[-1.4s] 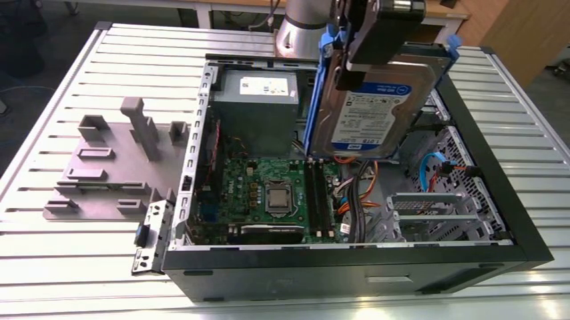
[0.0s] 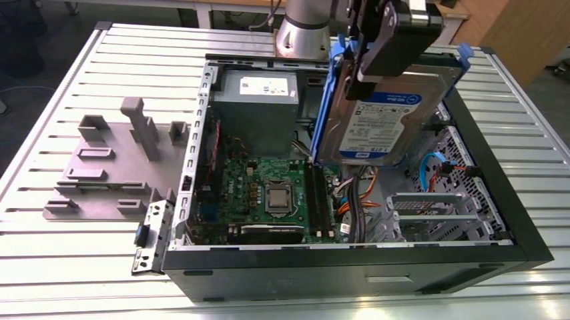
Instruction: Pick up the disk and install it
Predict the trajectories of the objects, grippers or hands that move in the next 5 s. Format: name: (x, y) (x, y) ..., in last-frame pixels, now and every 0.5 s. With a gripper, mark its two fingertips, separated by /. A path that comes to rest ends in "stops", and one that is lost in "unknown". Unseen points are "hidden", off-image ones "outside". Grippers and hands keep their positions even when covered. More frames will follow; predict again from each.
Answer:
hard disk in blue caddy: (379, 112) (386, 115) (392, 119) (399, 122) (406, 126) (415, 131) (424, 135) (433, 140) (443, 144) (452, 147) (460, 150)
gripper: (353, 76)/(357, 95) (357, 83)/(361, 102) (361, 88)/(366, 108) (370, 91)/(376, 111) (380, 94)/(386, 114) (389, 99)/(396, 120) (399, 104)/(407, 125) (410, 110)/(417, 131) (420, 114)/(428, 136) (431, 117)/(440, 139) (440, 121)/(449, 142)

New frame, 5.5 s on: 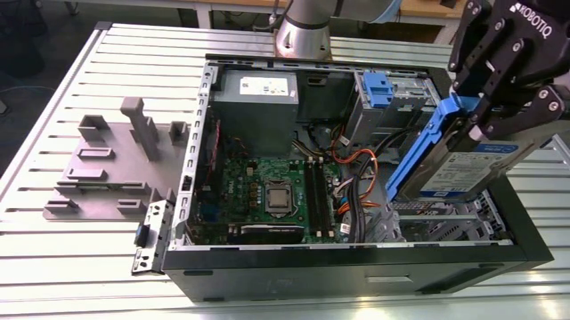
hard disk in blue caddy: (468, 153) (470, 154) (473, 155) (476, 156) (478, 157) (476, 160) (474, 162) (472, 164) (470, 166) (468, 168) (466, 169)
gripper: (448, 124)/(458, 145) (456, 126)/(466, 147) (457, 126)/(467, 147) (457, 127)/(467, 148) (459, 129)/(469, 151) (458, 132)/(468, 153) (457, 134)/(467, 156) (456, 136)/(466, 157) (455, 138)/(465, 159) (453, 140)/(463, 161) (451, 142)/(461, 163)

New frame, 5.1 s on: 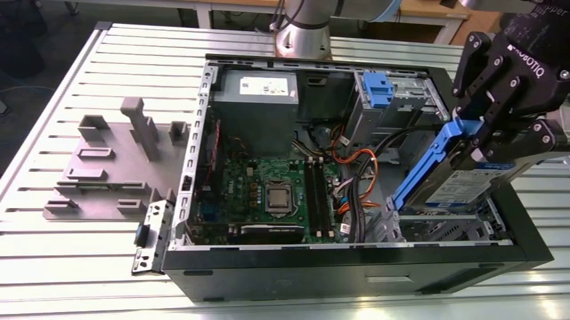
hard disk in blue caddy: (466, 170) (465, 171) (464, 172) (463, 172) (461, 174) (459, 175) (457, 177) (454, 180) (451, 183) (448, 185) (446, 187)
gripper: (451, 143)/(461, 163) (450, 144)/(459, 165) (449, 145)/(458, 166) (448, 146)/(457, 167) (446, 148)/(456, 169) (445, 150)/(454, 171) (443, 152)/(452, 173) (441, 155)/(449, 175) (438, 158)/(447, 178) (436, 161)/(444, 181) (434, 163)/(442, 183)

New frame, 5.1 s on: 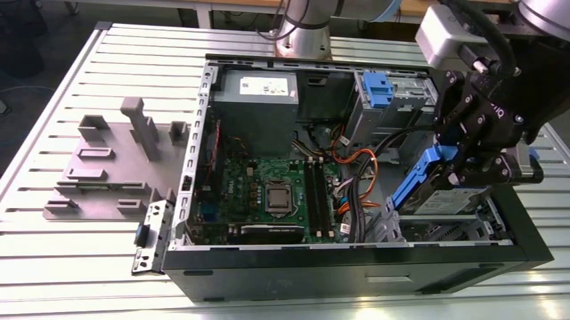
hard disk in blue caddy: (445, 188) (443, 189) (441, 191) (438, 194) (436, 195) (434, 197) (431, 200) (429, 202) (426, 205) (423, 209) (420, 214)
gripper: (433, 164)/(441, 184) (431, 167)/(439, 186) (429, 169)/(436, 189) (427, 172)/(434, 191) (425, 174)/(432, 193) (423, 176)/(430, 196) (421, 179)/(427, 198) (418, 182)/(424, 201) (416, 185)/(422, 204) stops

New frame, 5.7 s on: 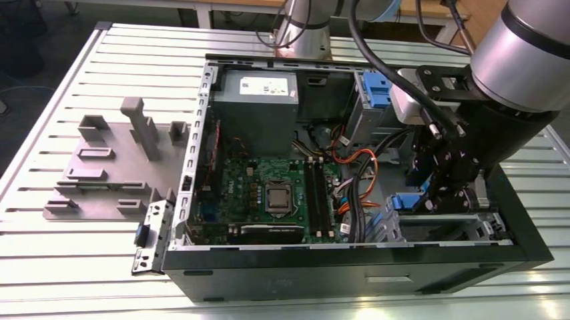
gripper: (414, 184)/(421, 208) (414, 185)/(421, 207) (416, 192)/(418, 200) (417, 196)/(417, 196) (417, 196)/(417, 196) (417, 196)/(417, 197) (417, 196)/(418, 197) (423, 196)/(423, 197) (433, 196)/(434, 197) (446, 197)/(446, 197) (450, 197)/(450, 197)

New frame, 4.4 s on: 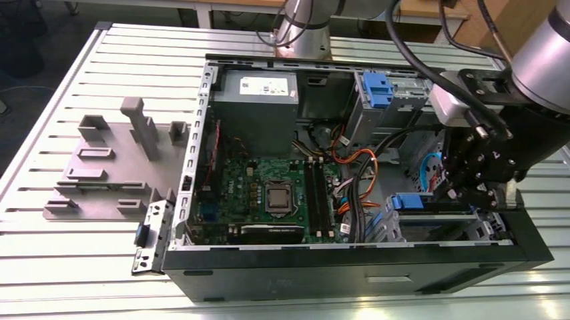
gripper: (444, 197)/(444, 197) (450, 197)/(450, 197) (451, 196)/(451, 197) (453, 194)/(453, 195) (456, 191)/(456, 192) (458, 189)/(458, 189) (462, 186)/(463, 187) (467, 183)/(467, 184) (468, 179)/(468, 180) (468, 176)/(468, 176) (469, 172)/(469, 172)

